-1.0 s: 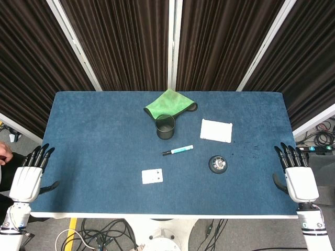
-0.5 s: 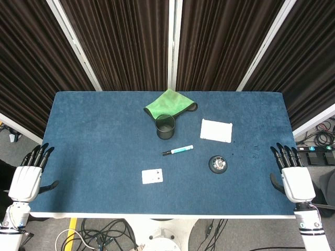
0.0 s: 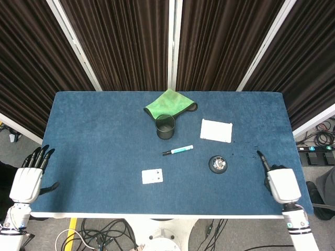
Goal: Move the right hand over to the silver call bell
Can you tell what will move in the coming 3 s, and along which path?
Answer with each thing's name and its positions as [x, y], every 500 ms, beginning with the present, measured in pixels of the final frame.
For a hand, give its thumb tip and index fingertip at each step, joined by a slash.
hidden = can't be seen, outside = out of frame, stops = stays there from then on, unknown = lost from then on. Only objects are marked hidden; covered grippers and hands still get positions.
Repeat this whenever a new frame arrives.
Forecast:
right robot hand: [267, 178]/[258, 151] [243, 183]/[229, 162] [237, 181]/[222, 160] [235, 180]/[220, 160] [235, 179]/[221, 159] [244, 175]/[233, 154] [275, 167]/[269, 136]

